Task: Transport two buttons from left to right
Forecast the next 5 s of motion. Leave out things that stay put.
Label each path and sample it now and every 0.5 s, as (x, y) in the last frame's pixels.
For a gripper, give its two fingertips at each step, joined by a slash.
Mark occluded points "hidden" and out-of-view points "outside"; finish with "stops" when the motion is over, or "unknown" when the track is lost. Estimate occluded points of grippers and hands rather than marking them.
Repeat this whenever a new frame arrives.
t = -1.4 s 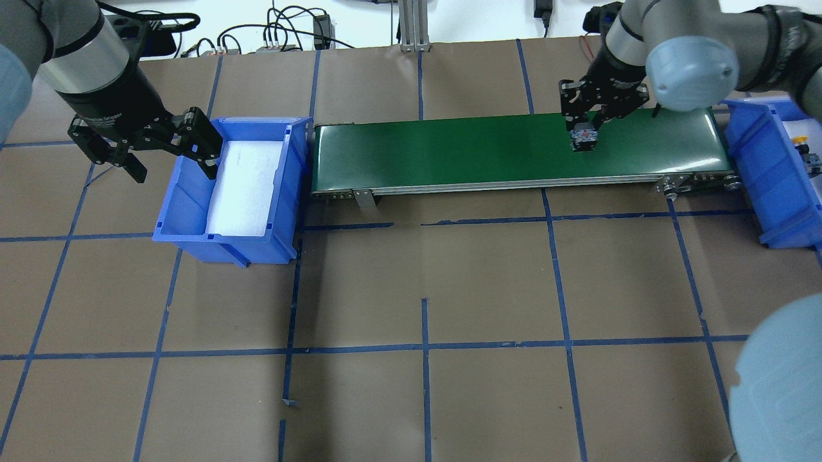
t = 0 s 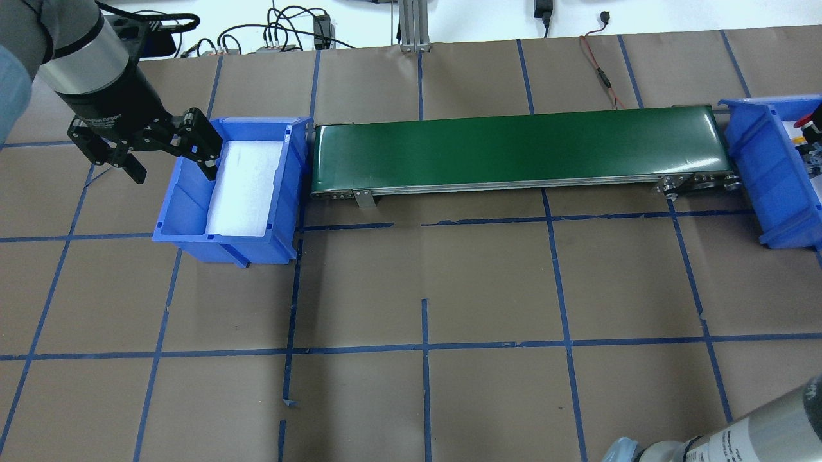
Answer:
black push button with red cap: (812, 127) (815, 135) (819, 143) (820, 146) (821, 147) (819, 146) (814, 144) stops
robot's right gripper: (812, 141)/outside (821, 148)/outside outside outside outside outside (815, 149)/outside stops

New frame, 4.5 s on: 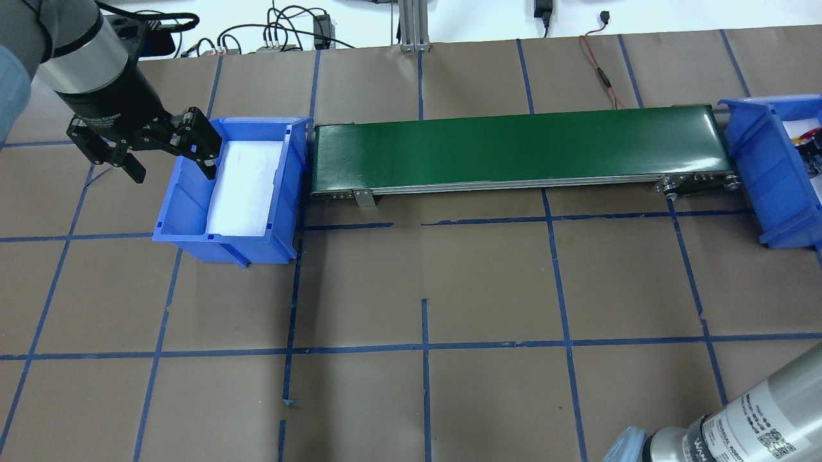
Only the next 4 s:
robot's right gripper: (816, 148)/outside (816, 148)/outside (813, 149)/outside (811, 145)/outside outside outside (727, 103)/(790, 98) (594, 107)/(658, 106) (524, 122)/(588, 125)

